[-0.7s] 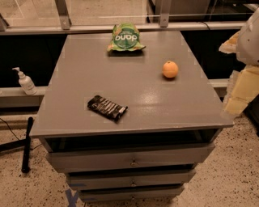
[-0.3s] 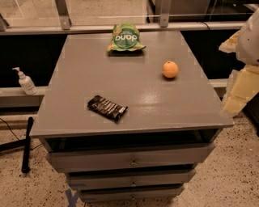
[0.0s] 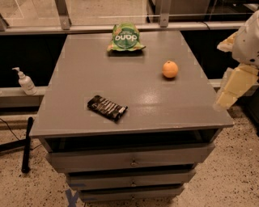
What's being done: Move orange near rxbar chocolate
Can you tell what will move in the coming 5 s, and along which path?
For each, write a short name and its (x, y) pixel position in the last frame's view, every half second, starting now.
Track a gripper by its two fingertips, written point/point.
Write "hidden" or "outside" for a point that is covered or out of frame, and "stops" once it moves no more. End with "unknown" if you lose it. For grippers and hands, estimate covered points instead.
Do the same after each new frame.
orange: (170, 70) (170, 70) (170, 70) (170, 70) (170, 70) (170, 69) (171, 68) (172, 66) (172, 65) (160, 74) (140, 89)
robot gripper: (216, 107)/(218, 47) (201, 93)/(213, 45) (187, 86)/(204, 47) (175, 84)/(193, 53) (163, 83)/(180, 59) (161, 76)/(170, 62) (161, 73)/(167, 62) (162, 71)/(168, 60) (163, 69)/(169, 58) (151, 79)/(156, 66) (131, 95)/(135, 81)

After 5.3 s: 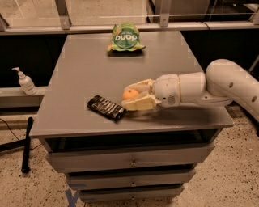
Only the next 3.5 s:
orange: (131, 97) (127, 103) (129, 103) (132, 102) (133, 100) (135, 100) stops
robot gripper: (122, 104)/(125, 89) (119, 110)/(121, 95) (121, 111)/(122, 95) (123, 111)/(125, 93) (124, 114)/(127, 89) (131, 125)/(136, 78) (148, 112)/(153, 65) (162, 99)/(167, 54)

